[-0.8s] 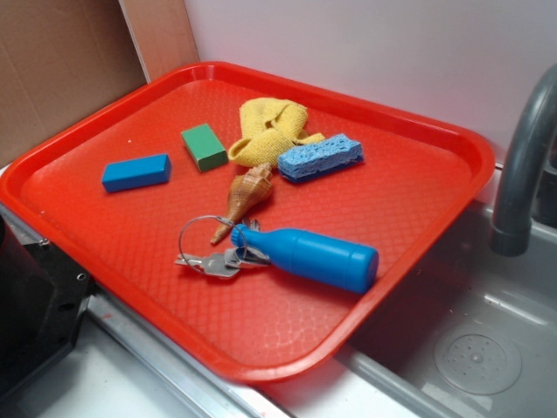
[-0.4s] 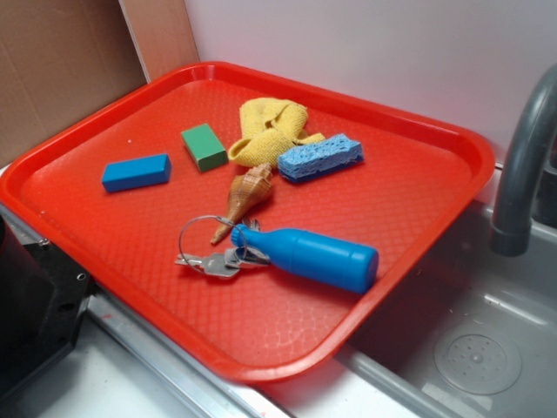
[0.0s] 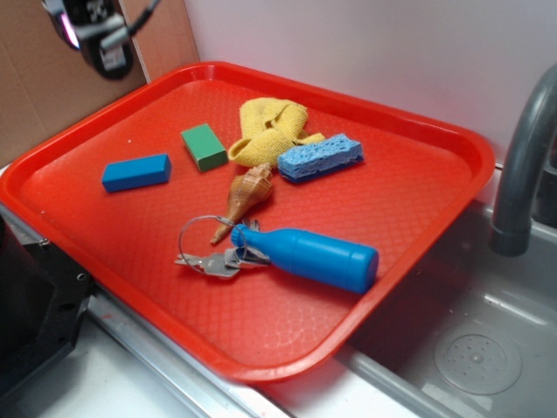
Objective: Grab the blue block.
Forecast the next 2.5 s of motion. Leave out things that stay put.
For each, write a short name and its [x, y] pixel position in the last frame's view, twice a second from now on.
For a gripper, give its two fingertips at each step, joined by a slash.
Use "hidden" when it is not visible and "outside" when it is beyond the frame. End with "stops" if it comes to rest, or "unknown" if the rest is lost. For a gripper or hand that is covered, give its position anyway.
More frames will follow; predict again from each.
blue rectangular block: [137, 173] [137, 173] [136, 178] [127, 146] [102, 42] [67, 12]
robot's right gripper: [88, 42]/[116, 61] [97, 98]/[109, 125] [132, 160]/[139, 192] [122, 141]/[128, 168] [85, 40]/[103, 59] [37, 7]/[75, 11]

